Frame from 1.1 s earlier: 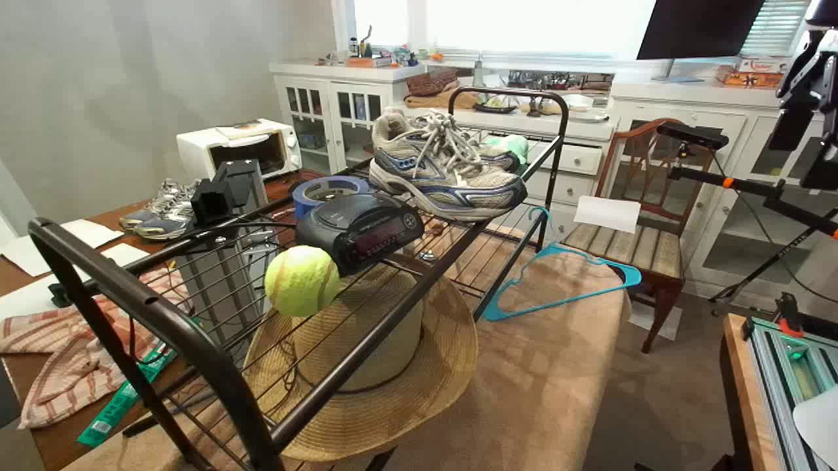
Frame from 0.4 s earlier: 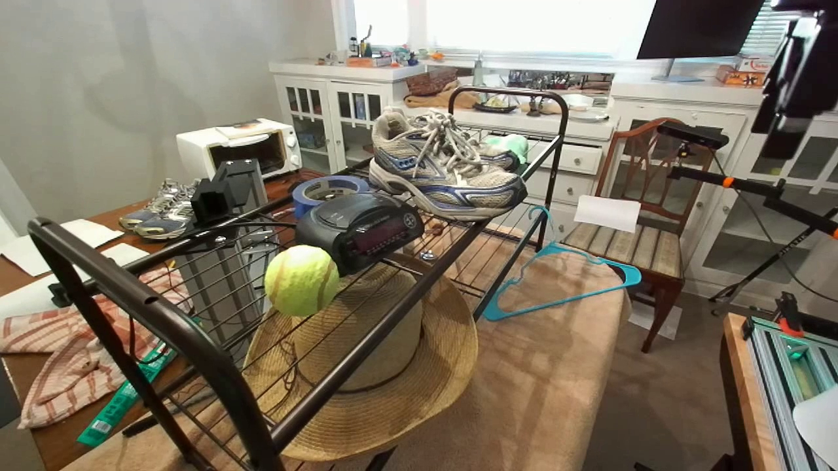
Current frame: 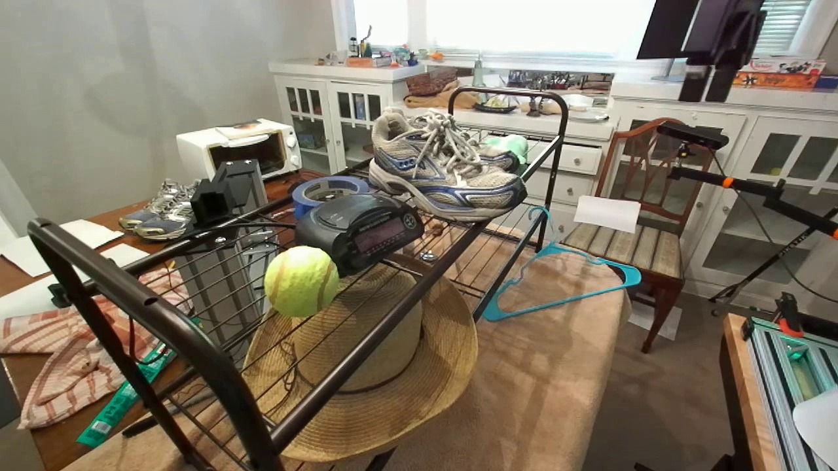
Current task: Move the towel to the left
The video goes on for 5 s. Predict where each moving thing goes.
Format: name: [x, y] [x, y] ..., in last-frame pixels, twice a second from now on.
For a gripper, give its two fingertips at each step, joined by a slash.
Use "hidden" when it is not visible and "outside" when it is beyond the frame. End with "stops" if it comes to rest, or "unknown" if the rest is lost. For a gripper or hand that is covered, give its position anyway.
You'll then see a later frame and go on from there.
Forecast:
gripper: [713, 103]/[690, 105] [629, 96]/[585, 88] [582, 105]/[531, 95] [578, 112]/[527, 102] [578, 114]/[527, 104] [563, 123]/[515, 113] [545, 138]/[500, 127] [523, 154]/[493, 147] [517, 158]/[496, 153] [508, 156]/[505, 156] [507, 122]/[504, 121]

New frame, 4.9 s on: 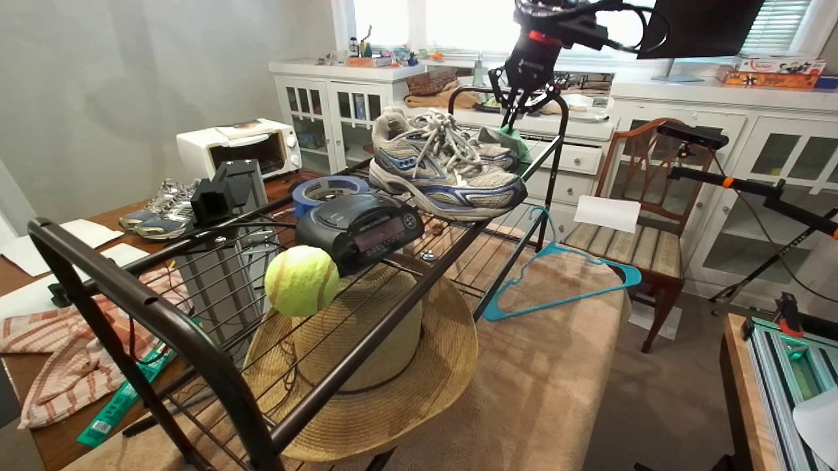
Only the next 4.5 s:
green towel: [504, 145] [498, 89] [462, 56] [398, 55] [369, 105] [366, 157] [367, 199] [378, 228] [400, 251] [403, 254]
gripper: [507, 133]/[504, 132] [505, 57]/[502, 55] [466, 13]/[462, 11] outside [376, 48]/[370, 45] [367, 99]/[361, 97] [390, 170]/[355, 166] [415, 127]/[339, 112] [478, 56]/[413, 41] [545, 32]/[485, 24]

